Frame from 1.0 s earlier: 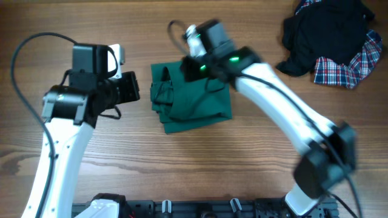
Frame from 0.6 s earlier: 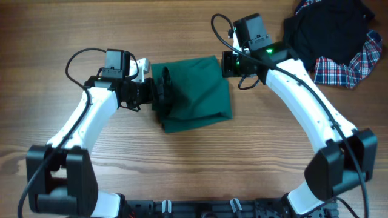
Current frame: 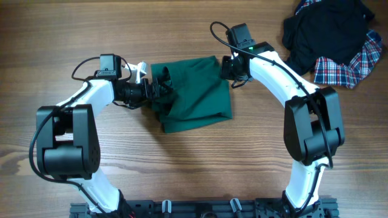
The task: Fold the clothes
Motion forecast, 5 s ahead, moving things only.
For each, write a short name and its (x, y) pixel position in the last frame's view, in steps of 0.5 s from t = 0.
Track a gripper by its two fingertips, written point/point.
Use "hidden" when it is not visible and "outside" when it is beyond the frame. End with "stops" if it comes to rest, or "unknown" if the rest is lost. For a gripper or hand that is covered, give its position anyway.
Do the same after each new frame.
folded green garment: (192, 94) (193, 94) (193, 92) (145, 74) (97, 57) (84, 58) (81, 63) (78, 66) (76, 64) (74, 61) (72, 61)
robot's left gripper: (154, 99)/(171, 91) (169, 95)/(185, 91) (173, 91)/(174, 91) (68, 39)/(68, 38) (80, 48)/(80, 47) (48, 77)/(55, 57) (83, 69)/(83, 69) (54, 74)/(54, 74) (77, 70)/(77, 70) (91, 74)/(91, 74) (89, 65)/(89, 65)
robot's right gripper: (230, 74)/(230, 74) (209, 76)/(209, 76) (233, 63)/(233, 63) (251, 44)/(252, 44) (252, 46)/(252, 46) (252, 48)/(252, 48) (252, 50)/(253, 50) (252, 50)/(252, 50) (252, 51)/(253, 51) stops

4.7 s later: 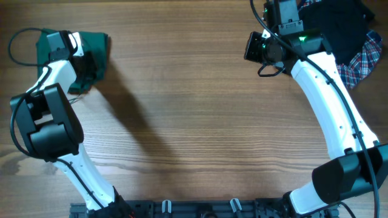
robot's left gripper: (90, 65)/(90, 65) (59, 31)/(59, 31) (92, 78)/(92, 78) (89, 96)/(122, 90) (73, 127)/(112, 124) (107, 122)/(136, 122) (110, 124)/(138, 124) stops
robot's right gripper: (253, 51)/(253, 51) (260, 58)/(260, 58) (288, 84)/(290, 84) (272, 90)/(306, 100) (266, 90)/(300, 100) (265, 91)/(298, 100) (265, 91)/(298, 100) (277, 60)/(312, 71) (275, 110)/(297, 120) (280, 109)/(305, 115) (280, 109)/(305, 115)

